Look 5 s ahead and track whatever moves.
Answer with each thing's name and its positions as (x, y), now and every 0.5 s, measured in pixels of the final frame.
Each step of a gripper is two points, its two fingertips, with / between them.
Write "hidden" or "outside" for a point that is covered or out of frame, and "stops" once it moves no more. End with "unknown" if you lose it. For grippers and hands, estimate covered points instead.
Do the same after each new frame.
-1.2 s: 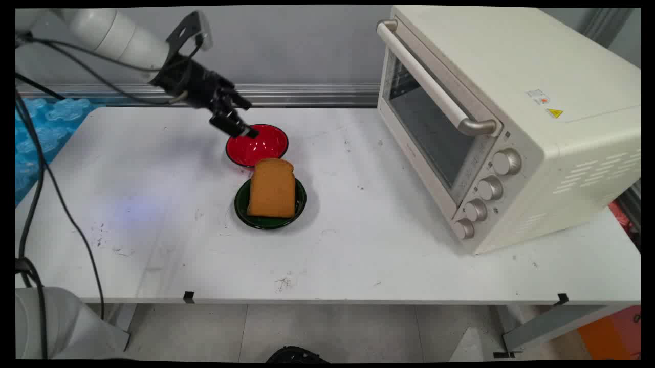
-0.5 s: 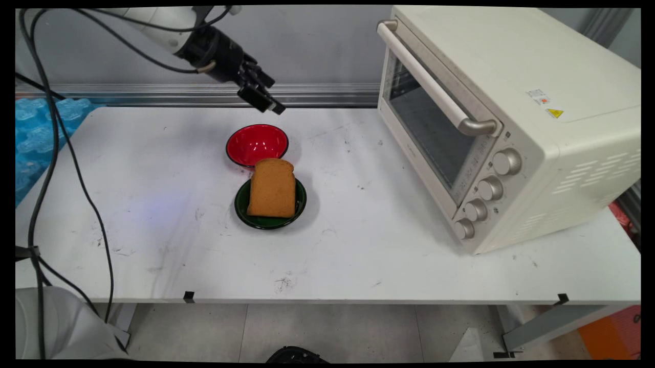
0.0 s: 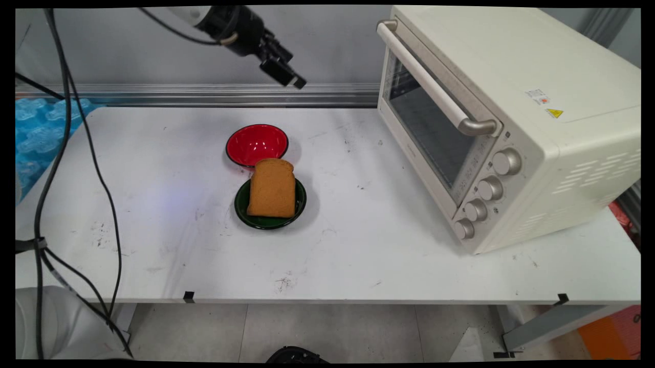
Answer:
black robot gripper: (301, 85)/(291, 58) (325, 69)/(314, 43) (350, 54)/(339, 33) (369, 32)/(358, 14) (384, 22)/(373, 6) (394, 28)/(384, 13) (402, 38)/(393, 24) (411, 48)/(402, 35) (410, 53)/(404, 42) (404, 57)/(398, 47) (395, 63)/(390, 53)

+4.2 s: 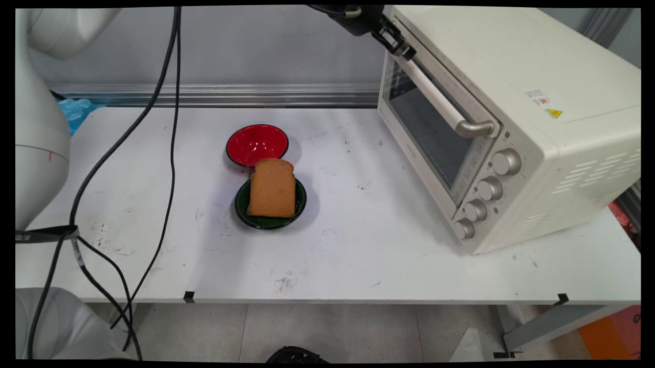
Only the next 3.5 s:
toaster oven glass door: (432, 112) (427, 114) (422, 116) (417, 118) (410, 123) (401, 130) (394, 137) (391, 141)
black robot gripper: (409, 54)/(403, 44) (400, 60)/(395, 50) (391, 65)/(386, 56) (382, 70)/(378, 61) (370, 79)/(366, 70) (355, 94)/(351, 84) (343, 109)/(339, 100) (338, 120)/(335, 110)

